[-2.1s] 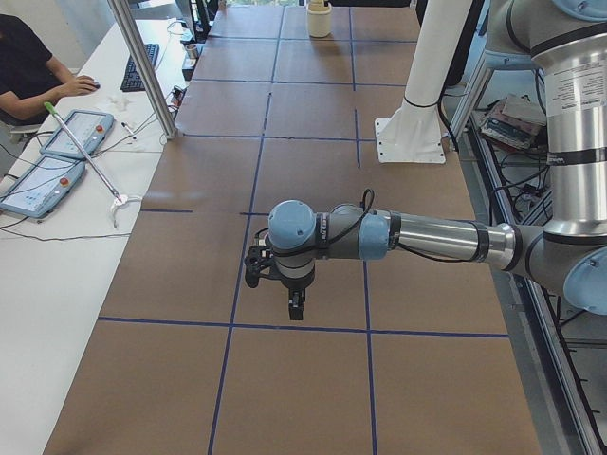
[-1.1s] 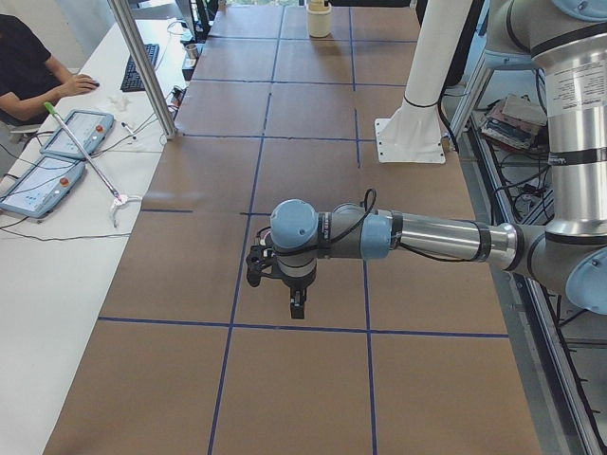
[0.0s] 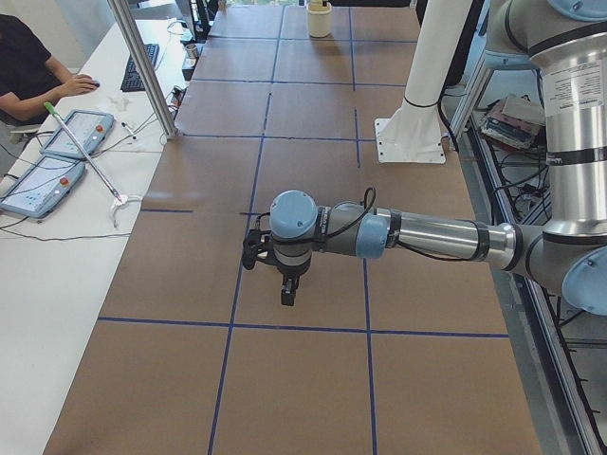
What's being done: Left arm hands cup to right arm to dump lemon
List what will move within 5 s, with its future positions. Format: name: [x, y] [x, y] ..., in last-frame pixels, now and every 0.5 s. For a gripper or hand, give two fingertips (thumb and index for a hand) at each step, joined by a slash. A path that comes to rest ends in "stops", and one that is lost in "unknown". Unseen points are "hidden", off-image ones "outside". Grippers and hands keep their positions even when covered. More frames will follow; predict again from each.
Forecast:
white cup with handle: hidden hidden hidden [276, 250] [276, 250] [274, 235] [271, 199] [268, 165] [276, 143] [283, 120] [286, 112]
robot's left gripper: [290, 298]/[296, 265] [283, 273]/[287, 244] [282, 261]/[283, 236] [282, 268]/[283, 243] [278, 266]/[278, 245] [276, 251]/[276, 249] [272, 214]/[272, 213] [273, 166]/[273, 165] [284, 133]/[283, 132] [291, 119]/[291, 118] [287, 112]/[286, 111]
robot's right gripper: [326, 9]/[324, 3] [326, 9]/[324, 3] [326, 9]/[324, 4] [326, 9]/[324, 4] [326, 9]/[324, 3] [325, 9]/[322, 3] [321, 9]/[317, 4] [308, 15]/[302, 11] [296, 29]/[290, 26] [292, 46]/[284, 41] [302, 69]/[293, 62]

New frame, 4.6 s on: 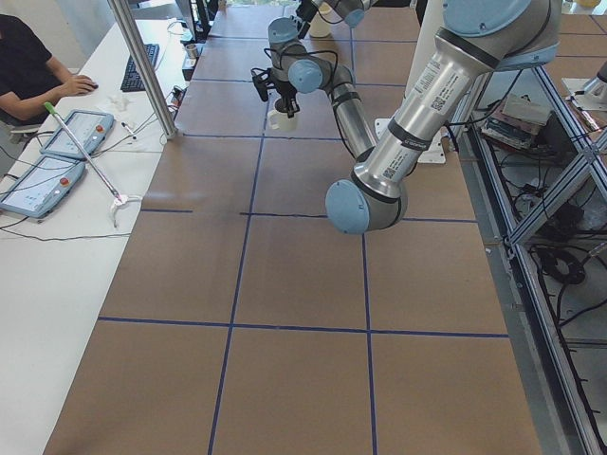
white cup with handle: [284, 117] [287, 111] [290, 105] [294, 100] [298, 97] [303, 94] [307, 91] [309, 90] [311, 88] [311, 88] hidden
robot's left gripper: [291, 118]/[291, 117] [287, 111]/[286, 110] [291, 106]/[291, 105] [301, 98]/[301, 97] [307, 94]/[306, 94] [311, 92]/[311, 92] [315, 91]/[314, 90] [318, 89]/[318, 88] [320, 87]/[319, 86] [323, 90]/[316, 81] [324, 85]/[312, 68]
robot's right gripper: [292, 49]/[283, 44] [305, 73]/[296, 65] [319, 89]/[309, 77] [320, 96]/[310, 83] [319, 95]/[309, 83] [319, 95]/[309, 82] [318, 96]/[309, 83] [318, 96]/[308, 83] [317, 99]/[308, 86] [316, 100]/[308, 88] [315, 95]/[306, 83]

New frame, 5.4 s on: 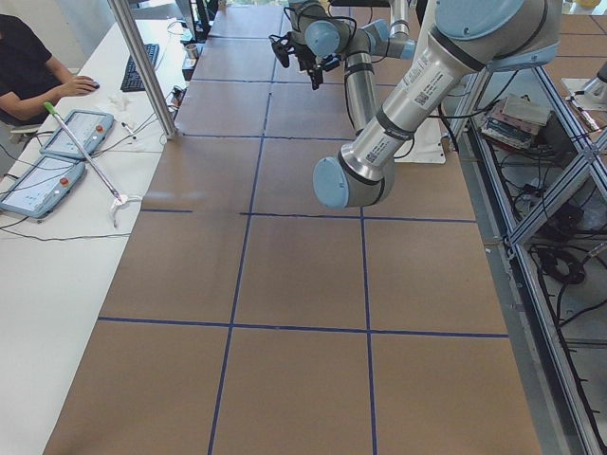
robot's left gripper: [315, 90]/[304, 72] [312, 95]/[300, 78] [311, 97]/[299, 81] [311, 98]/[299, 81] [311, 98]/[299, 81] [312, 98]/[300, 81] [312, 97]/[300, 80] [312, 96]/[300, 79] [309, 97]/[297, 80] stops
robot's right gripper: [312, 72]/[306, 63] [312, 48]/[308, 43] [313, 29]/[310, 27] [315, 19]/[312, 20] [317, 12]/[315, 15] [319, 7]/[318, 16] outside/[320, 12] outside/[321, 11] outside/[321, 8] outside/[322, 3] outside/[323, 2]

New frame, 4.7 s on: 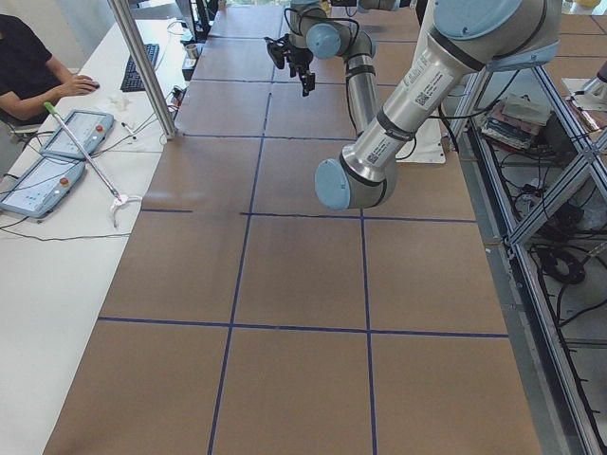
white cup with handle: hidden hidden hidden hidden hidden hidden hidden [288, 79] [291, 88] [293, 94] [293, 94]
hand on the right: [82, 81]/[91, 79] [82, 81]/[91, 79] [82, 81]/[91, 79] [84, 79]/[94, 77] [104, 66]/[113, 62] [124, 54]/[133, 48] [128, 53]/[137, 48] stops
robot's right gripper: outside/[323, 2] outside/[323, 2] outside/[323, 13] [317, 11]/[321, 27] [314, 32]/[316, 44] [307, 48]/[307, 55] [290, 70]/[291, 71] [285, 92]/[287, 84] [291, 104]/[293, 94] stops

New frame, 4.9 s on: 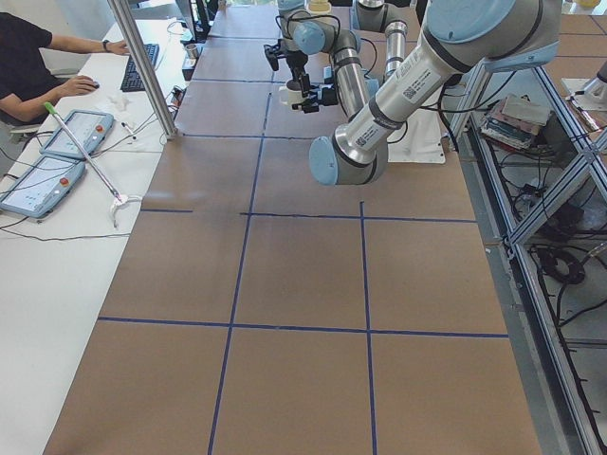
white cup with handle: [293, 94] [293, 93] [292, 93] [293, 92] [294, 91] [285, 79] [277, 66] [271, 86] [266, 118] [277, 185] [282, 222]
robot's left gripper: [305, 98]/[297, 83] [309, 100]/[302, 87] [306, 100]/[301, 91] [304, 99]/[300, 91] [303, 96]/[302, 95] [299, 87]/[299, 86] [286, 70]/[286, 70] [269, 72]/[268, 71] [268, 123]/[268, 122] [279, 190]/[279, 189] [282, 237]/[282, 236]
robot's right gripper: [292, 108]/[294, 96] [292, 107]/[293, 95] [292, 106]/[293, 94] [292, 106]/[293, 94] [292, 105]/[294, 93] [294, 100]/[295, 87] [295, 95]/[295, 81] [294, 92]/[293, 79] [288, 82]/[286, 69] [283, 62]/[279, 51] [287, 39]/[283, 31]

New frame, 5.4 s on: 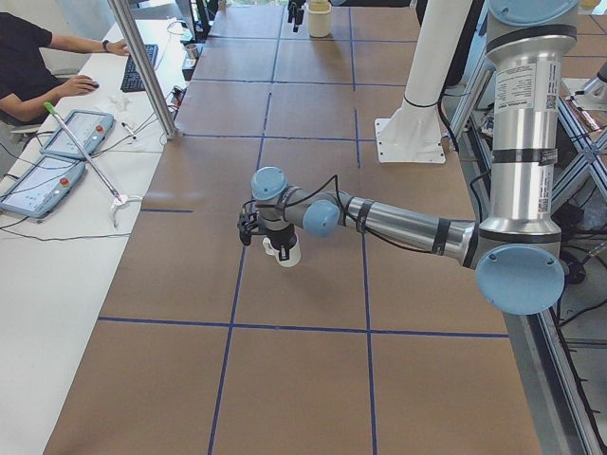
robot's left gripper: [286, 257]/[286, 255] [286, 261]/[286, 259] [287, 259]/[287, 258] [287, 257]/[286, 241] [284, 242]/[284, 214] [278, 266]/[284, 237] [283, 279]/[292, 249] [293, 293]/[302, 261] [296, 302]/[300, 268] stops
robot's right gripper: [296, 35]/[291, 26] [298, 32]/[293, 24] [297, 31]/[292, 24] [296, 31]/[291, 23] [295, 26]/[290, 19] [301, 14]/[298, 6] [317, 10]/[315, 3] [324, 8]/[322, 1] [324, 5]/outside stops

